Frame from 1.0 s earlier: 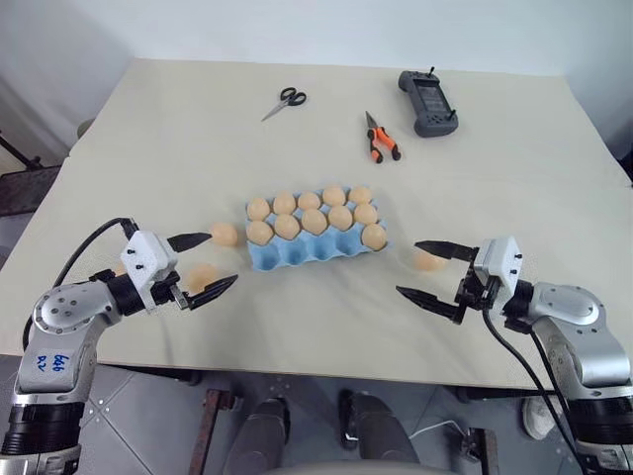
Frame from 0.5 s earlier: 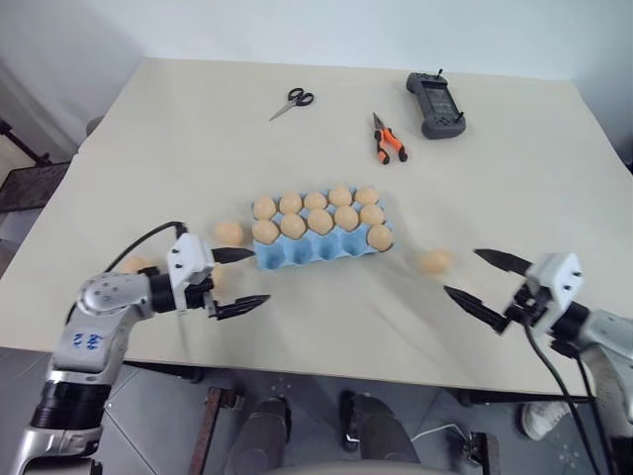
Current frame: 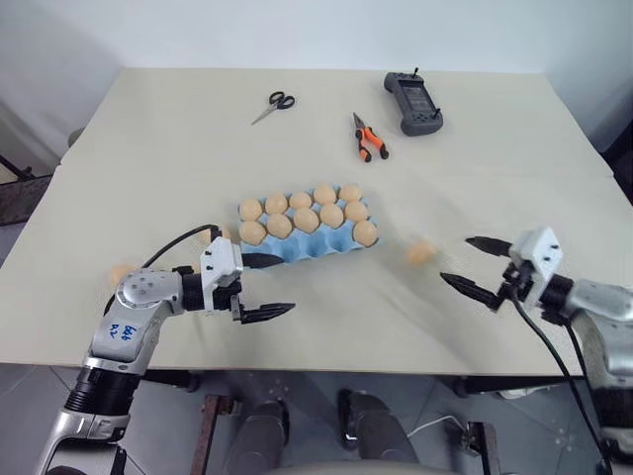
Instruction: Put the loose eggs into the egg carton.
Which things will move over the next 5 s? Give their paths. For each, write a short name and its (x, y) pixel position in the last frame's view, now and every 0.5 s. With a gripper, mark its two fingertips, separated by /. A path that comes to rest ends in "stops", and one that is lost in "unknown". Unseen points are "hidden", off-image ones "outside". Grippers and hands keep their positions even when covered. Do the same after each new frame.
brown egg: (419, 253) (405, 242) (390, 232) (327, 231) (332, 239) (336, 239) stops
brown egg: hidden hidden hidden (194, 281) (186, 287) (192, 282) (189, 283) (208, 265) (253, 238) (280, 242) (306, 246)
brown egg: (125, 276) (120, 279) (116, 282) (120, 281) (109, 288) (120, 282) (118, 283) (115, 285) hidden hidden (122, 284)
left gripper: (285, 260)/(296, 305) (264, 250)/(280, 292) (242, 239)/(265, 279) (226, 241)/(253, 278) (196, 258)/(226, 293) (147, 288)/(184, 316) (171, 267)/(204, 289) (203, 251)/(229, 269) (226, 226)/(251, 249) (194, 234)/(225, 259) (162, 243)/(198, 269)
right gripper: (465, 239)/(439, 273) (417, 229)/(402, 258) (369, 218)/(364, 243) (315, 209)/(305, 243) (376, 237)/(370, 285) (390, 250)/(385, 301) (371, 255)/(369, 309) (369, 257)/(362, 308) (382, 249)/(367, 296) (376, 249)/(361, 296) (370, 248)/(355, 296)

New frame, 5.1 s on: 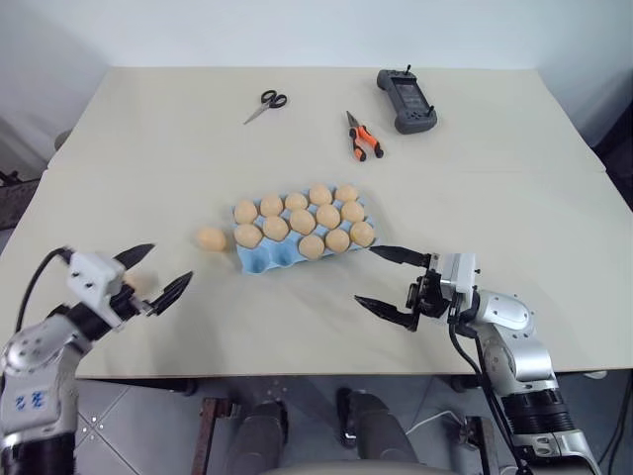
brown egg: (211, 238) (217, 237) (212, 238) (205, 227) (248, 238) (281, 247) (279, 249) (281, 250) (278, 250) stops
brown egg: (122, 284) (127, 282) hidden hidden hidden (119, 283) (112, 288) (116, 288) (110, 291) (152, 280) (204, 266)
left gripper: (155, 244)/(193, 271) (148, 254)/(187, 275) (199, 221)/(230, 239) (196, 217)/(225, 230) (234, 217)/(257, 244) (237, 221)/(260, 259) (112, 252)/(155, 279) (64, 305)/(114, 314) (96, 269)/(141, 277) (148, 257)/(181, 273) (205, 240)/(229, 266)

